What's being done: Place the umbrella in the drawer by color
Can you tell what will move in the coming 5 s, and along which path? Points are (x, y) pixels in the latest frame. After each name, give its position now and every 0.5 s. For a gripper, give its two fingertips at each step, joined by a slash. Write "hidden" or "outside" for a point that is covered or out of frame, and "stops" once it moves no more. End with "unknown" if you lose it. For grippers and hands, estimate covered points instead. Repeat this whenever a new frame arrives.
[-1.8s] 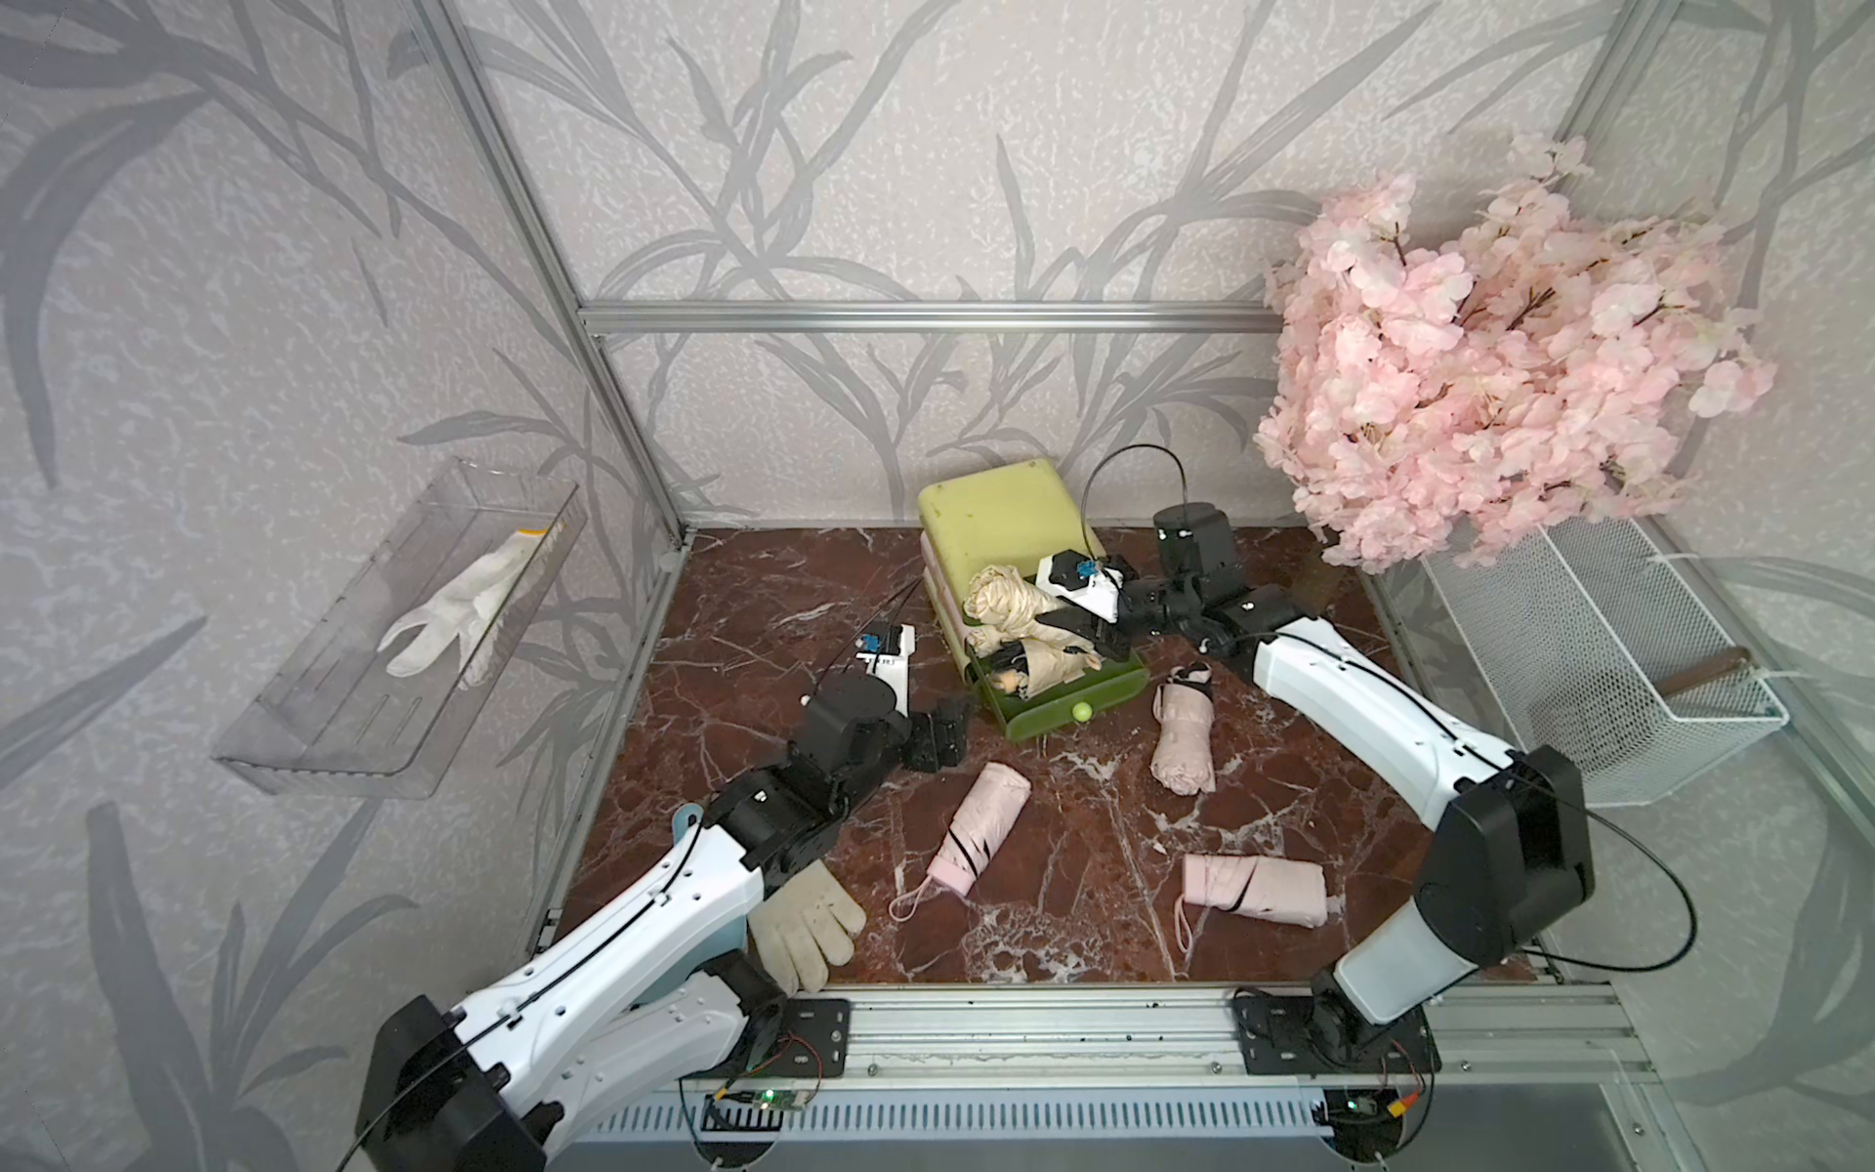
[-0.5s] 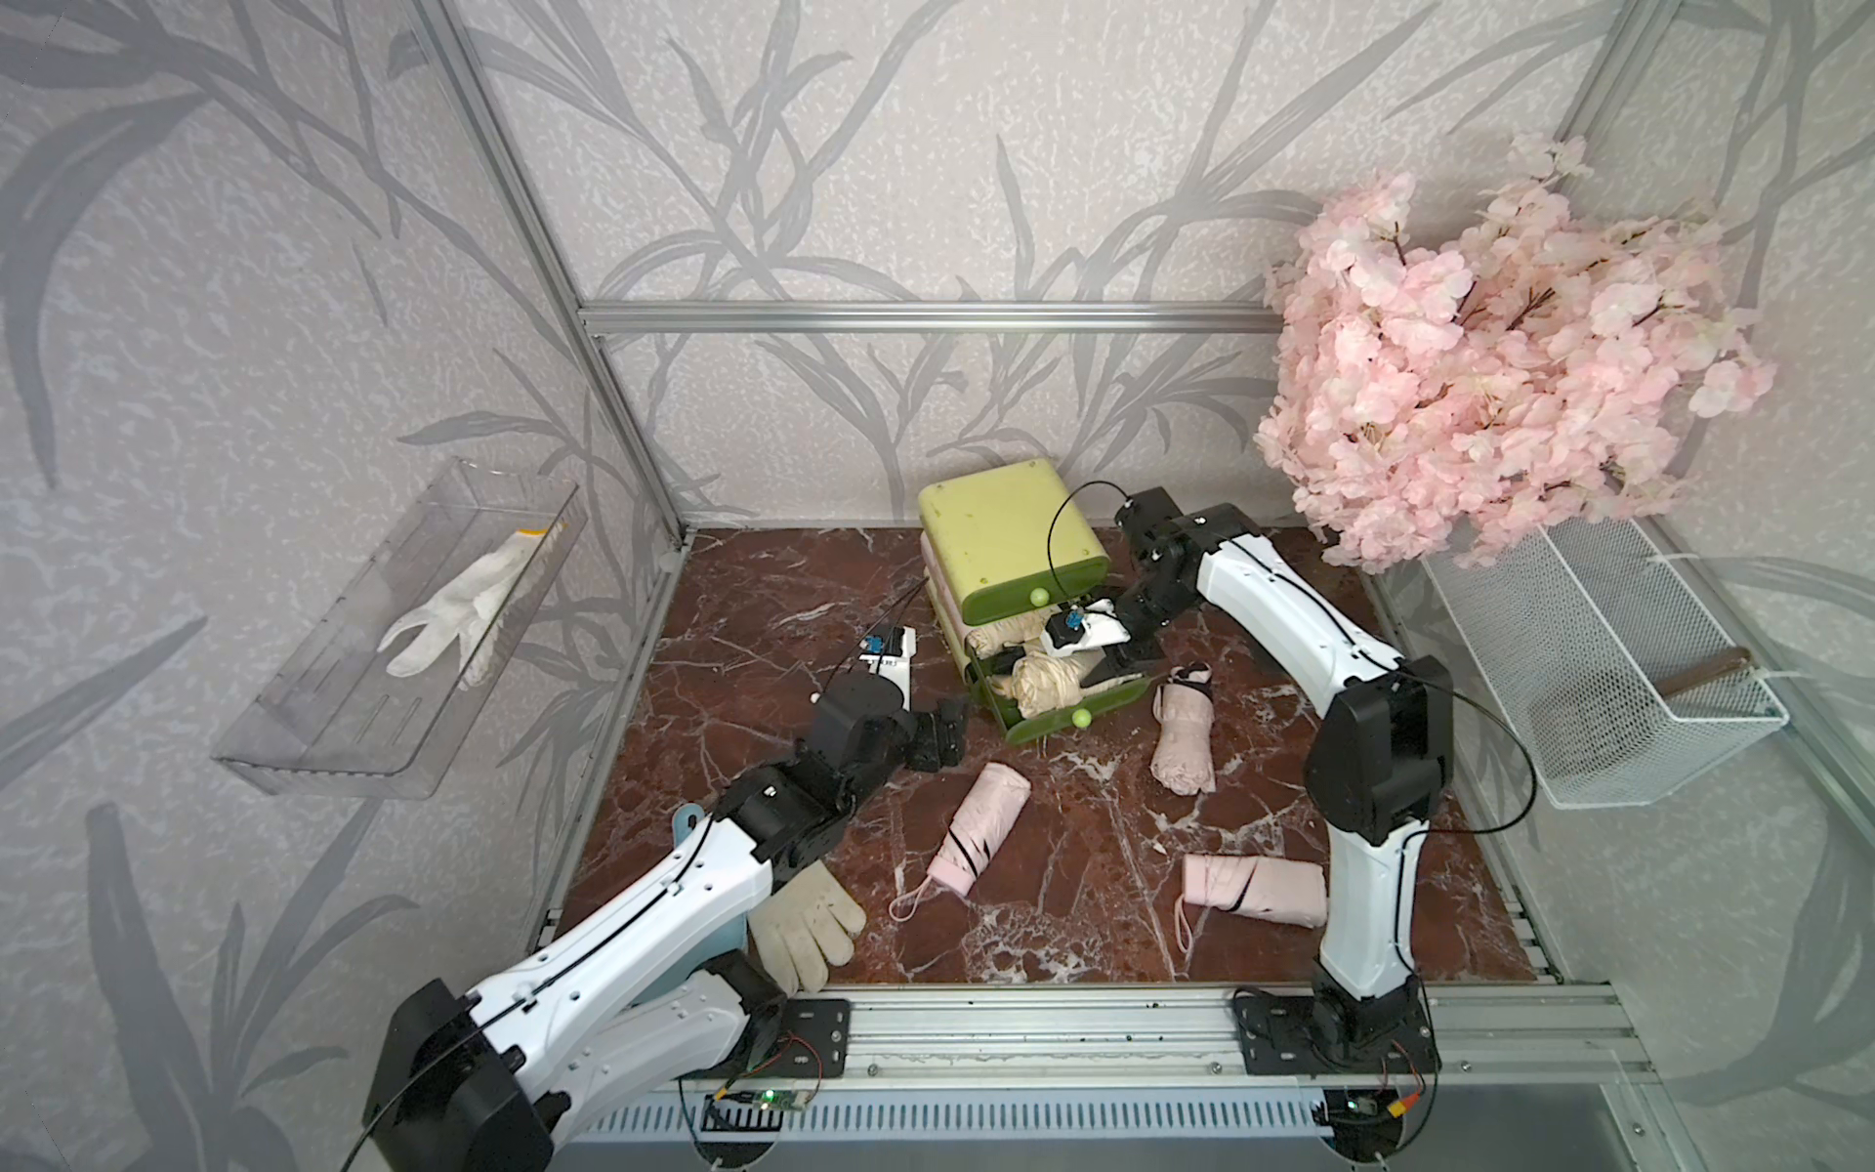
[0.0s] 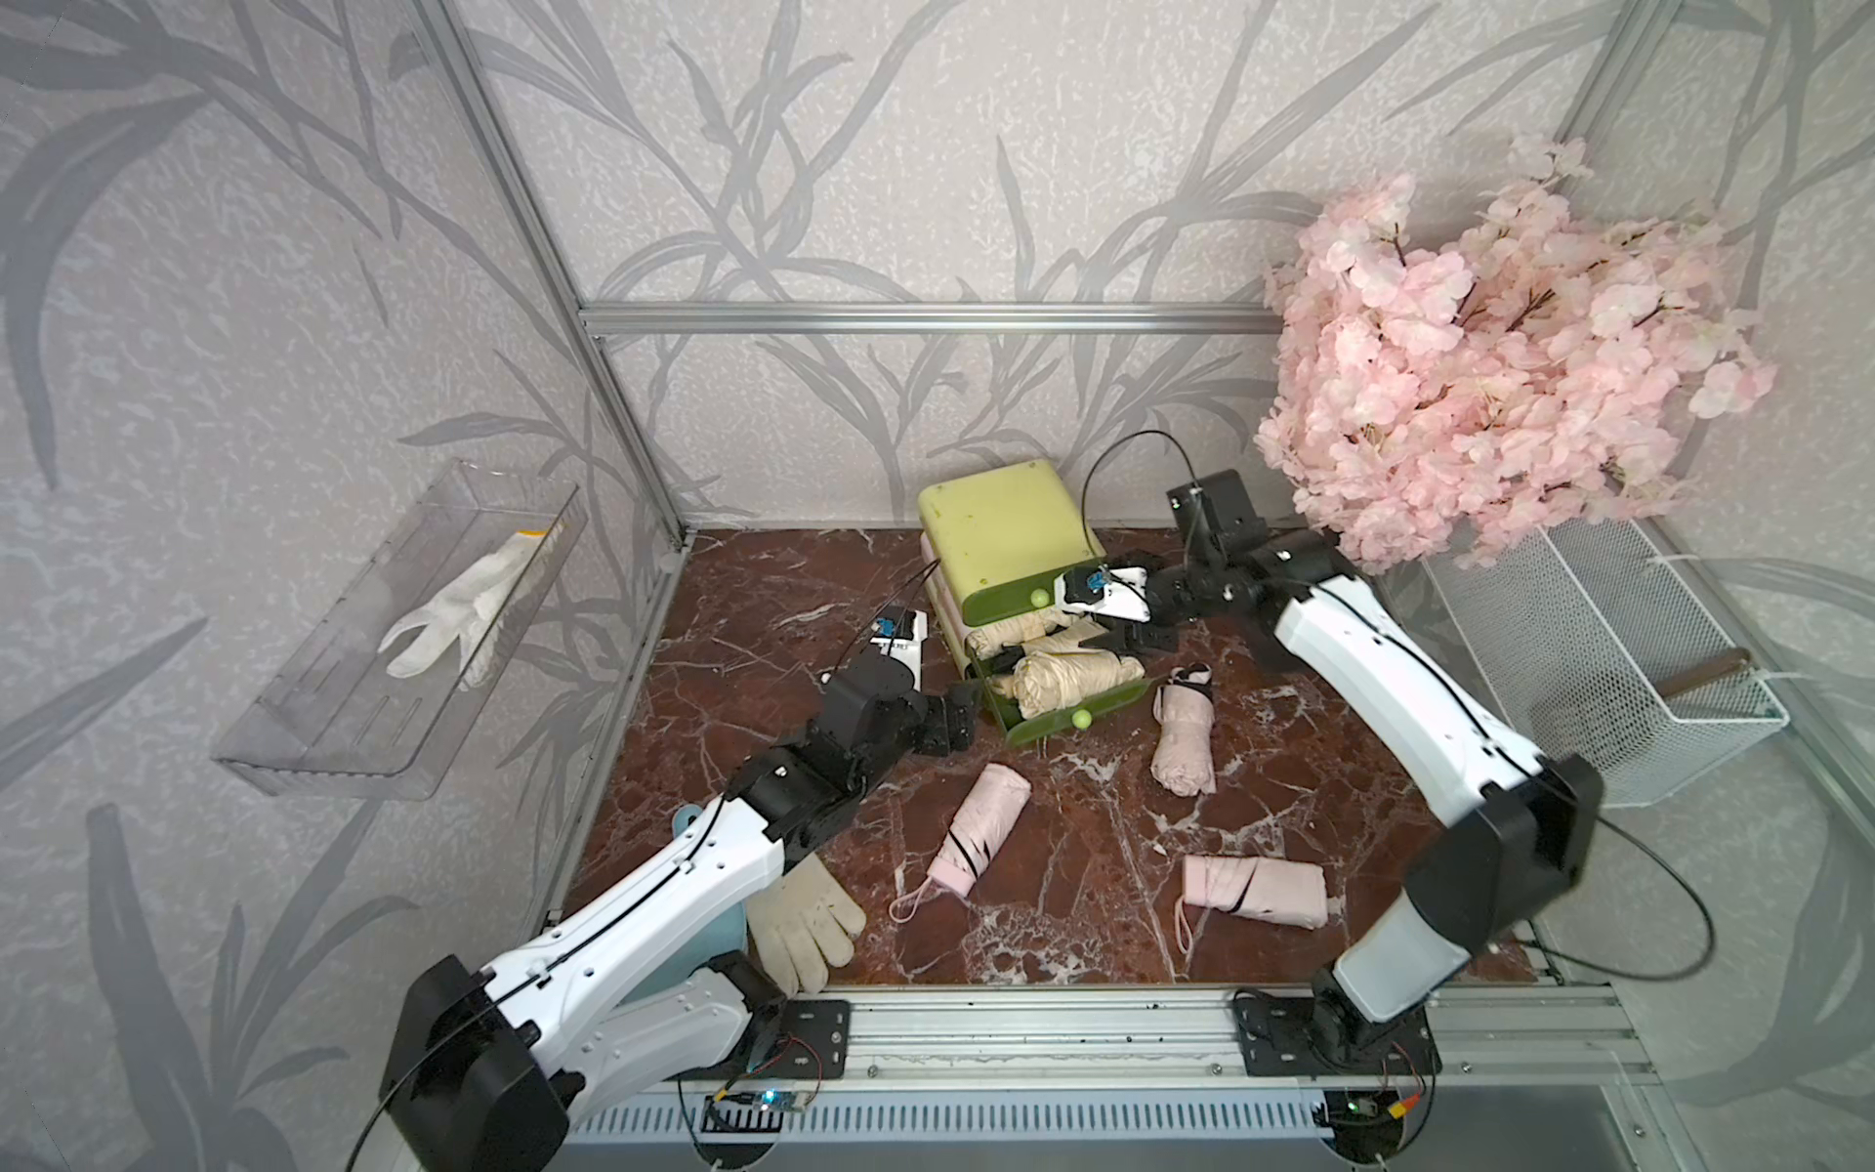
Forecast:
robot's left gripper: (915, 680)/(977, 685) (982, 631)/(1032, 642) (1025, 663)/(1069, 676) (1027, 662)/(1071, 676) (1033, 669)/(1069, 681) (1020, 675)/(1055, 689) (1003, 643)/(1056, 663) (1043, 639)/(1067, 647) (1045, 670)/(1060, 675) (1039, 663)/(1057, 669) (962, 491)/(1025, 502)
robot's right gripper: (1082, 645)/(1079, 594) (1122, 688)/(1152, 680) (1077, 718)/(1104, 718) (1065, 721)/(1083, 720) (1068, 718)/(1081, 717) (1074, 716)/(1087, 715) (1072, 713)/(1085, 713) (1068, 705)/(1081, 705) (1065, 706)/(1078, 705) (1062, 703)/(1074, 703) (1053, 693)/(1065, 693)

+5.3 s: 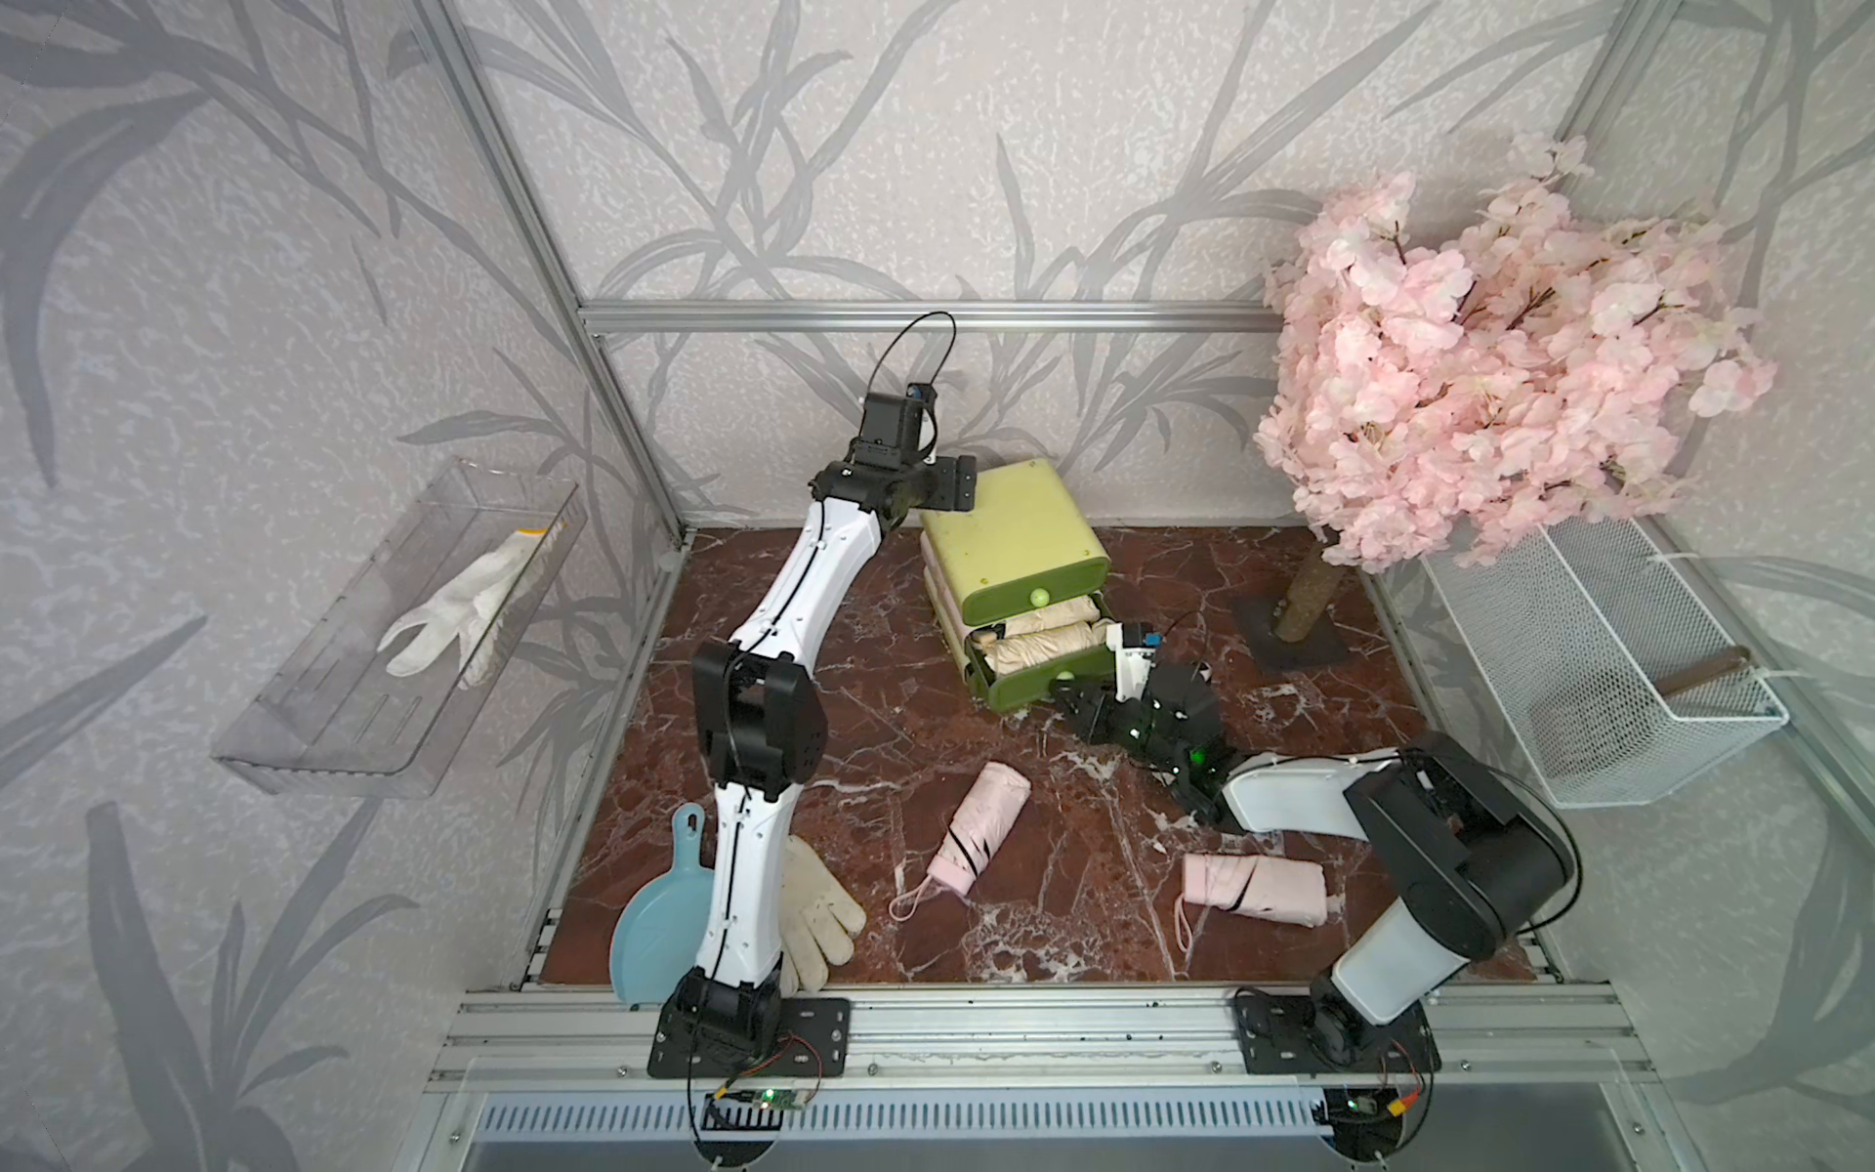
green drawer with knob: (1034, 639) (1028, 624) (1017, 586) stops
robot's left gripper: (916, 472)/(976, 477) (943, 477)/(989, 480) (956, 480)/(998, 485) (956, 480)/(999, 485) (955, 481)/(998, 485) (955, 481)/(997, 485) (955, 481)/(997, 485) (956, 484)/(999, 488) (943, 581)/(995, 590) (979, 666)/(1030, 683) (960, 641)/(1031, 659)
robot's right gripper: (1051, 685)/(1063, 685) (1045, 670)/(1058, 670) (1023, 638)/(1035, 638) (1060, 635)/(1084, 634) (1078, 666)/(1101, 668) (1046, 657)/(1063, 662) (1028, 659)/(1039, 662) (1050, 686)/(1061, 689) stops

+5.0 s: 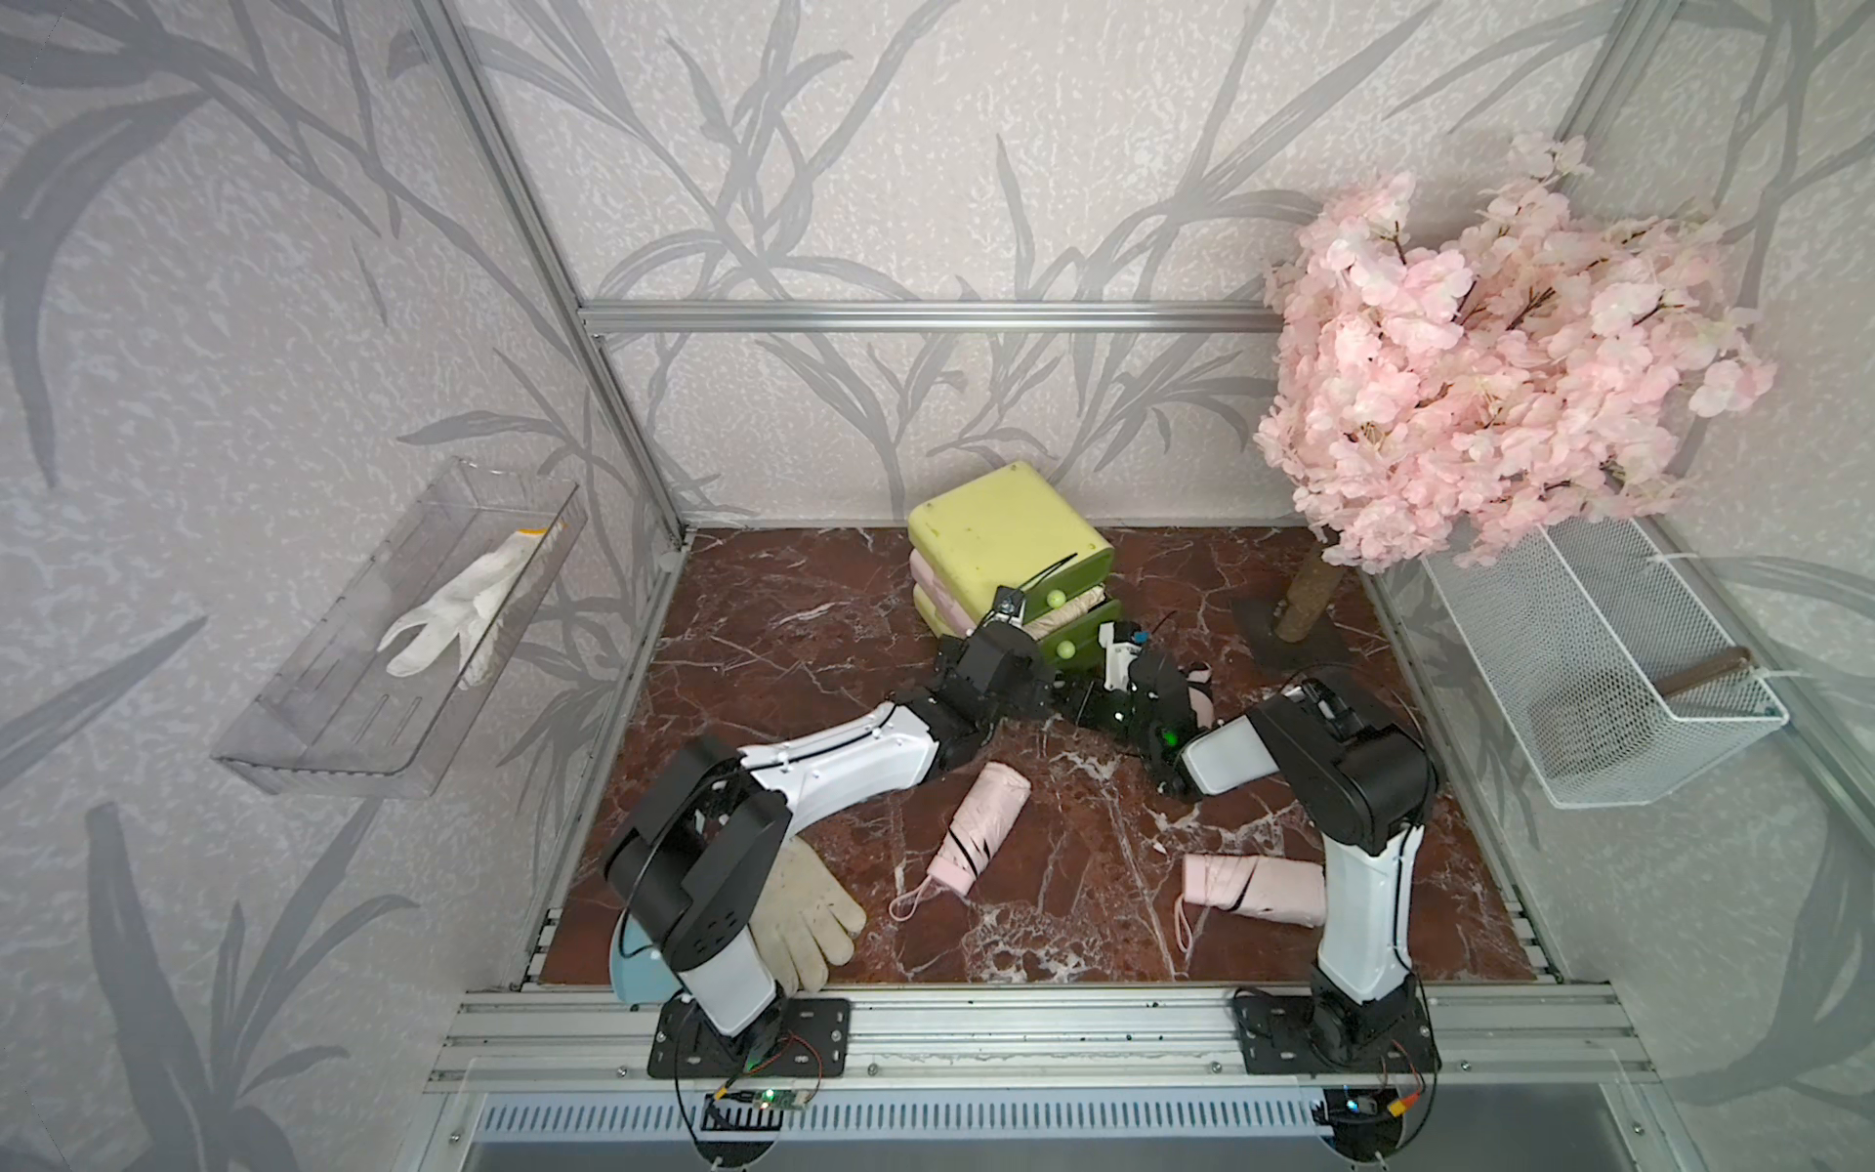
green drawer with knob: (1019, 630) (1034, 656) (1035, 676) (1031, 691) stops
pink folded umbrella: (979, 829) (979, 829) (979, 829) (979, 829) (979, 829) (979, 829) (979, 829) (985, 828) (999, 826) (1008, 832) (1028, 709)
robot's left gripper: (965, 645)/(1035, 664) (945, 628)/(1014, 645) (928, 621)/(998, 634) (907, 624)/(977, 634) (902, 625)/(973, 637) (901, 607)/(974, 619) (923, 729)/(996, 749) (944, 812)/(1009, 843) (977, 802)/(1024, 833) (993, 816)/(1026, 843) (1016, 696)/(1055, 725)
robot's right gripper: (1045, 681)/(1056, 684) (1056, 697)/(1066, 701) (1057, 709)/(1067, 712) (1048, 737)/(1060, 740) (1041, 745)/(1053, 747) (1044, 758)/(1071, 757) (1107, 738)/(1150, 716) (1126, 779)/(1174, 752) (1124, 778)/(1172, 751) (1129, 776)/(1177, 747) (1146, 774)/(1196, 746)

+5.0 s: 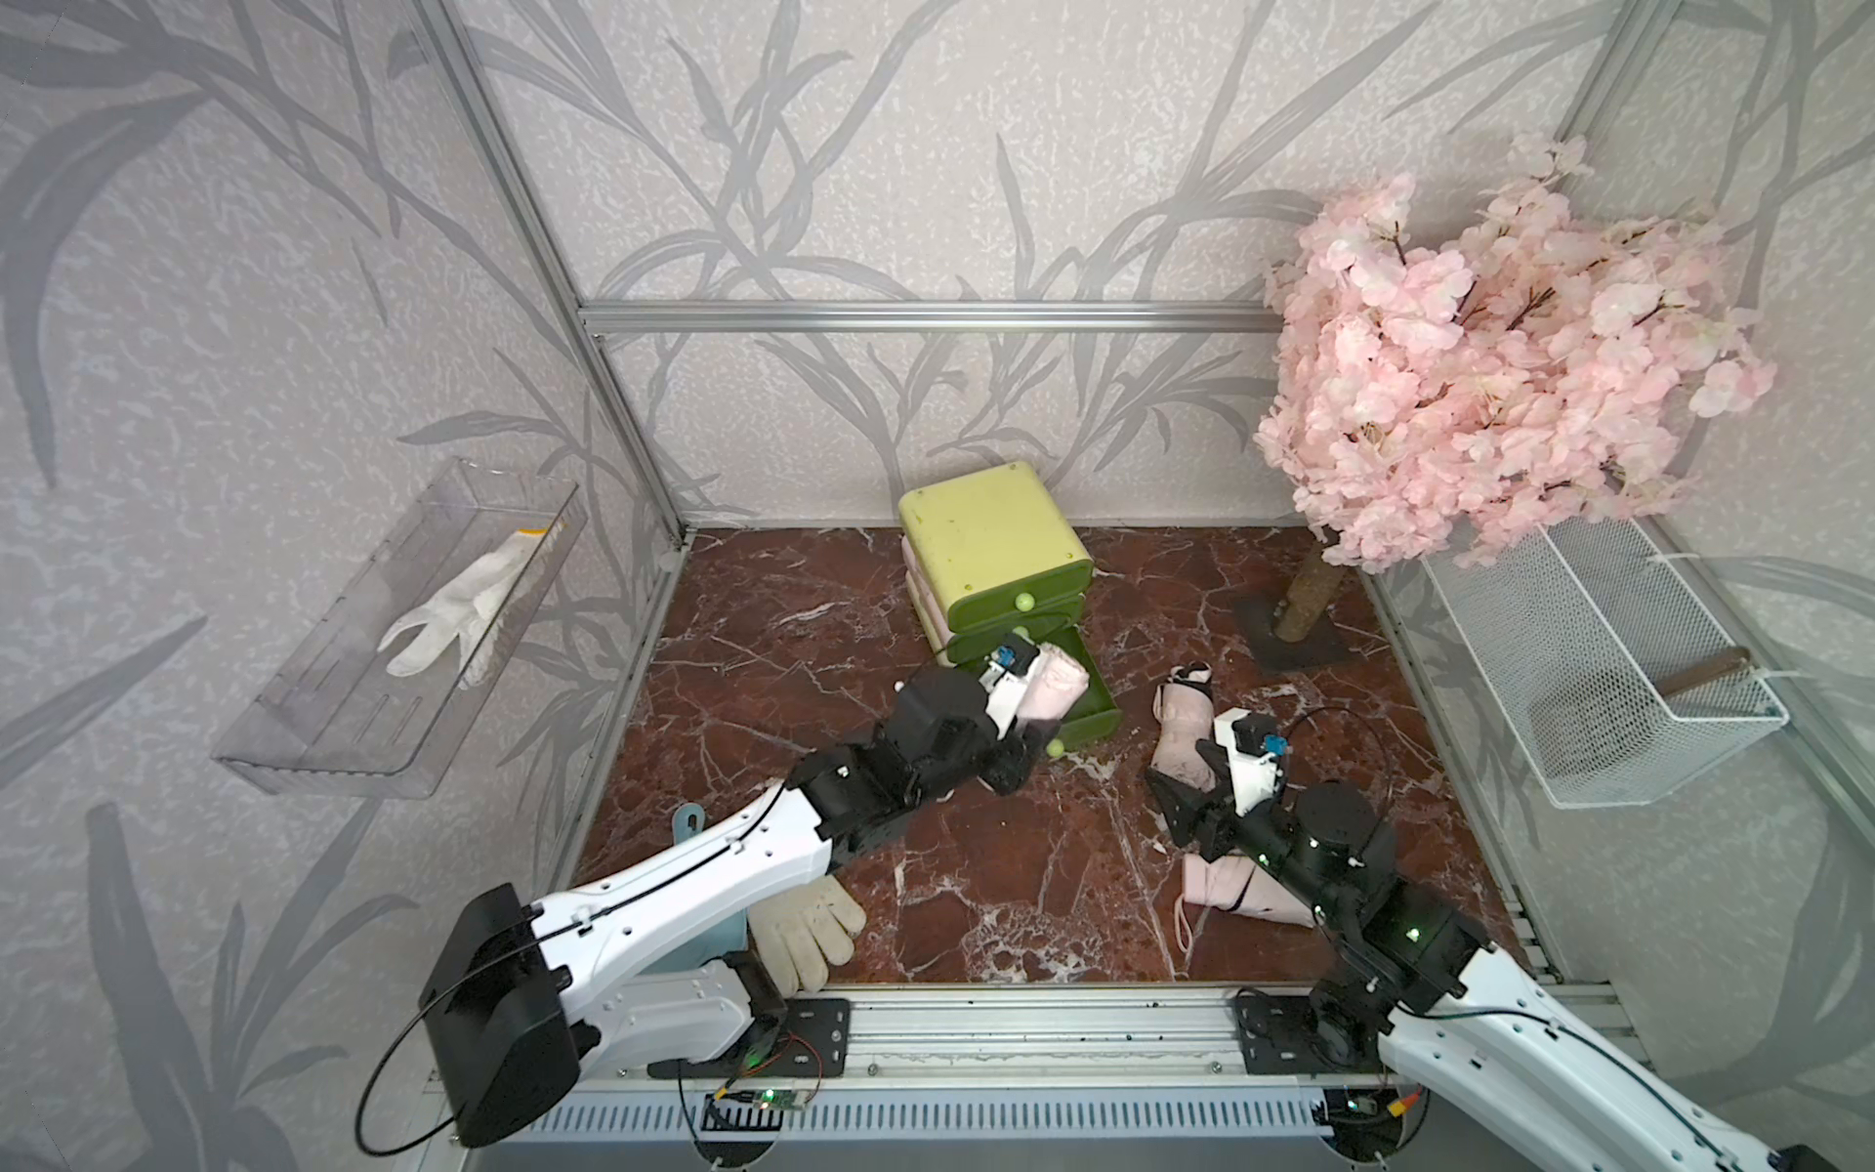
pink folded umbrella: (1028, 709) (1039, 676) (1043, 666) (1037, 691) stops
pink folded umbrella: (1183, 732) (1183, 732) (1183, 732) (1183, 732) (1183, 732) (1181, 729) (1162, 712) (1121, 683) (1082, 659) (1051, 698) (1048, 709)
robot's left gripper: (1016, 696)/(1055, 726) (1083, 643)/(1107, 677) (1048, 650)/(1067, 688) (1030, 643)/(1052, 698) (1037, 590)/(1088, 650) (910, 656)/(989, 684) (874, 684)/(955, 706) (865, 684)/(945, 705) (837, 688)/(920, 704) stops
robot's right gripper: (1146, 774)/(1196, 746) (1149, 776)/(1200, 747) (1150, 777)/(1200, 748) (1152, 778)/(1202, 750) (1204, 740)/(1263, 741) (1159, 718)/(1209, 725) (1156, 709)/(1207, 709) (1152, 718)/(1180, 706) (1087, 676)/(1087, 640) (1072, 699)/(1057, 670) (1057, 723)/(1034, 679)

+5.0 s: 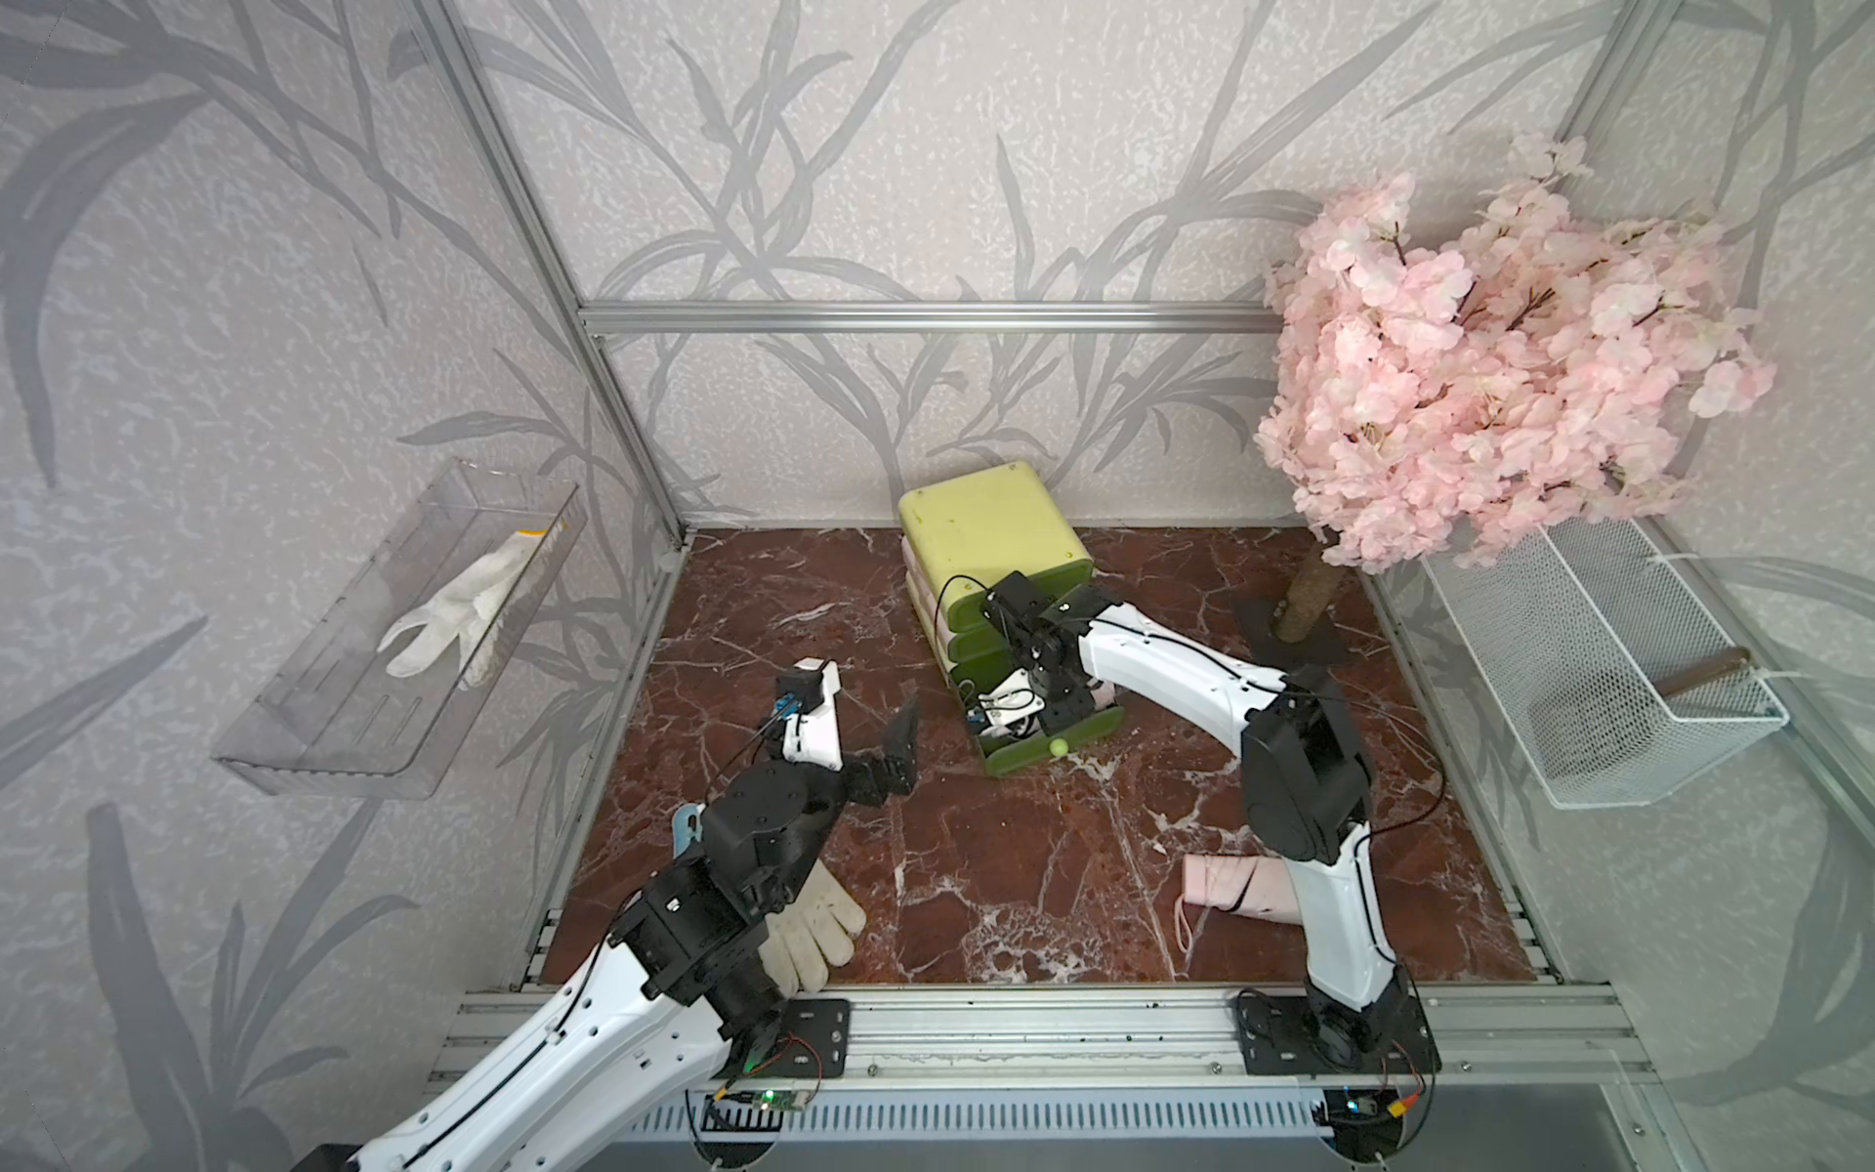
pink folded umbrella: (1254, 888) (1254, 888) (1254, 888) (1254, 888) (1254, 888) (1224, 840) (1136, 709) (1071, 671) (1022, 673) stops
robot's left gripper: (833, 688)/(917, 702) (837, 689)/(921, 703) (916, 699)/(988, 733) (1135, 802)/(1169, 885) (1238, 842)/(1249, 926) (1230, 857)/(1232, 901) (1121, 688)/(1138, 722) (1050, 663)/(1067, 691) (995, 649)/(1023, 697) (975, 583)/(1036, 626) (915, 691)/(968, 701)
robot's right gripper: (1058, 723)/(1035, 680) (1060, 689)/(1051, 636) (1157, 730)/(1214, 706) (1359, 764)/(1436, 801) (1422, 792)/(1500, 838) (1417, 794)/(1496, 838) (1332, 774)/(1407, 806) (1224, 760)/(1290, 779) (1187, 760)/(1247, 774) (1115, 728)/(1156, 720) (1061, 657)/(1083, 652)

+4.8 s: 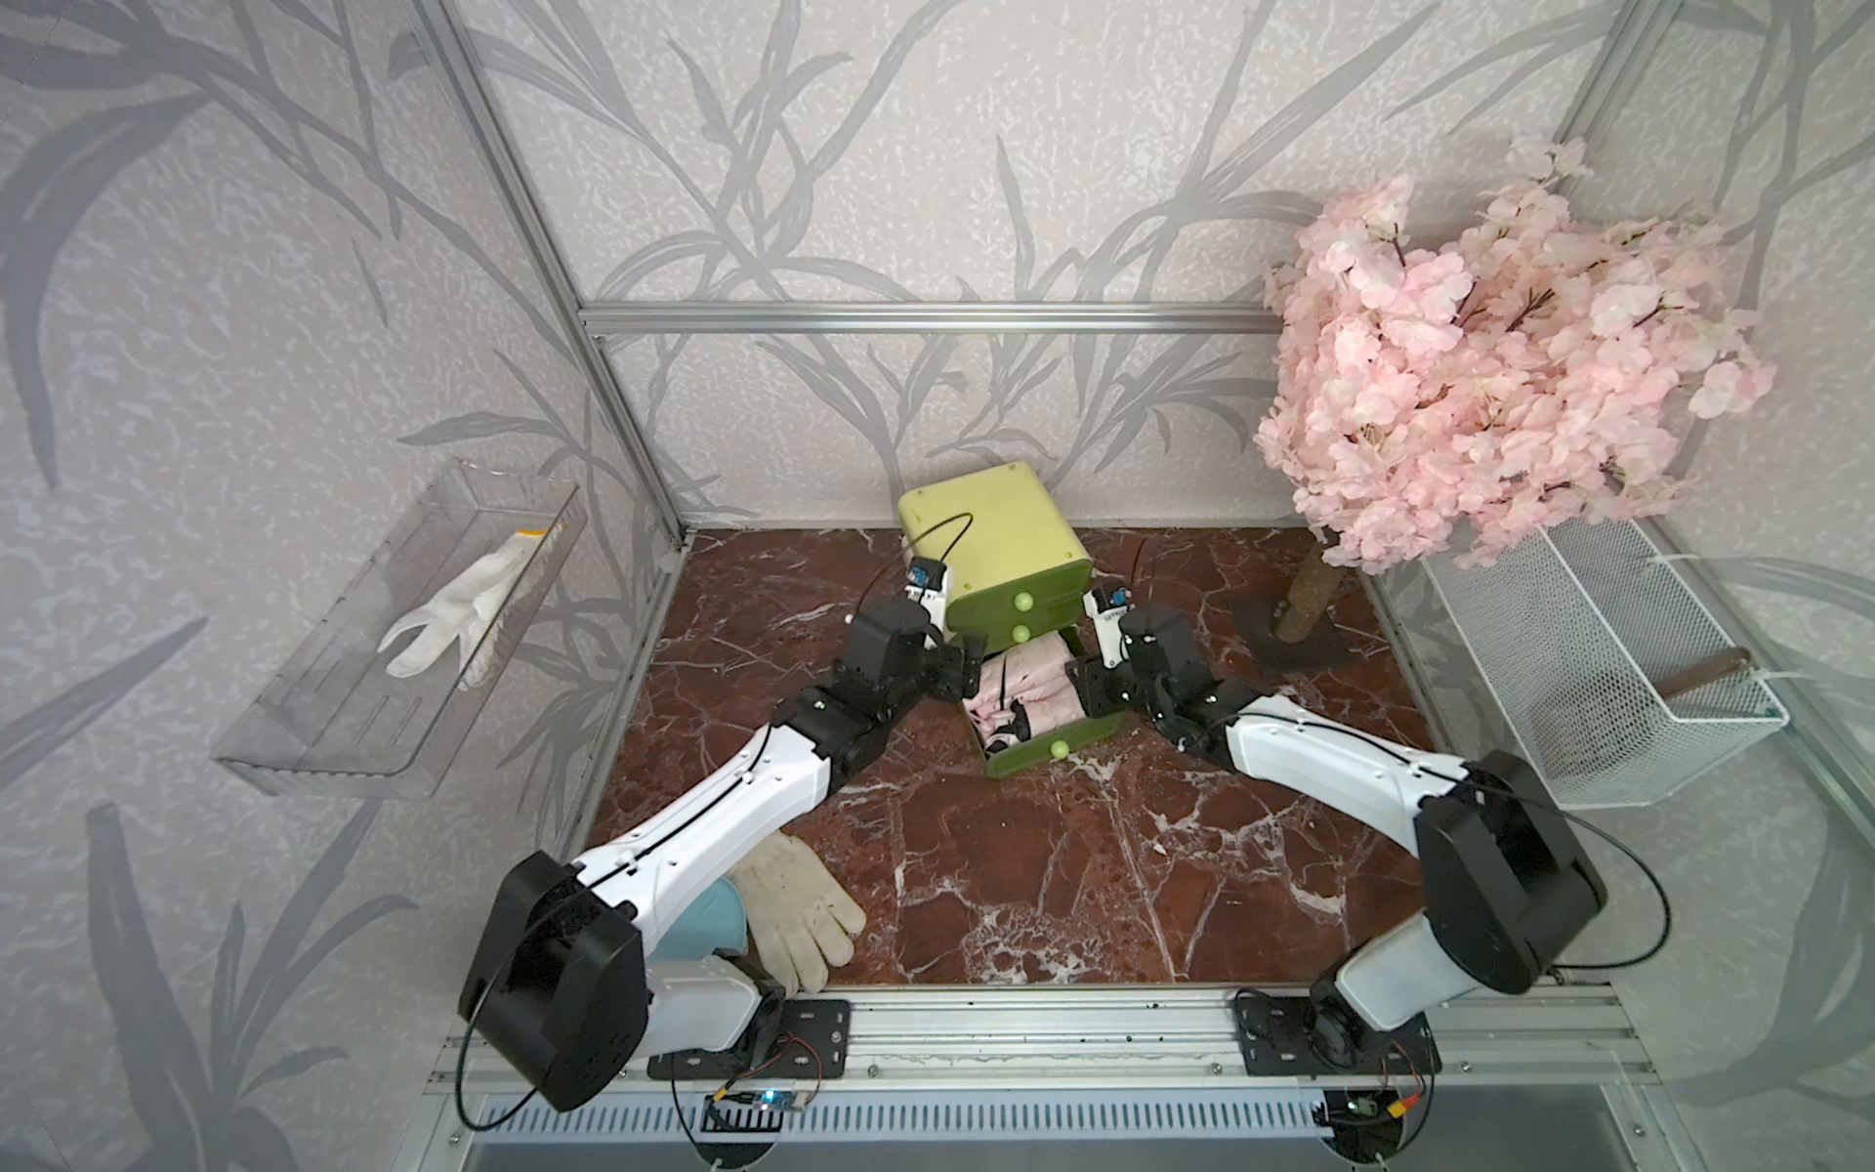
robot's left gripper: (929, 626)/(984, 639) (915, 695)/(967, 700) (917, 699)/(970, 703) (928, 697)/(979, 700) (950, 699)/(986, 702) (969, 685)/(1003, 691) (937, 643)/(988, 651) (893, 473)/(957, 469) (924, 487)/(973, 484) stops
robot's right gripper: (1067, 666)/(1093, 660) (1049, 653)/(1067, 652) (1048, 642)/(1068, 645) (1057, 679)/(1075, 682) (1073, 663)/(1093, 661) (1089, 672)/(1110, 669) (1110, 692)/(1138, 689) (1080, 754)/(1118, 742) (1074, 753)/(1108, 742) (1068, 764)/(1093, 756) (1062, 744)/(1082, 740)

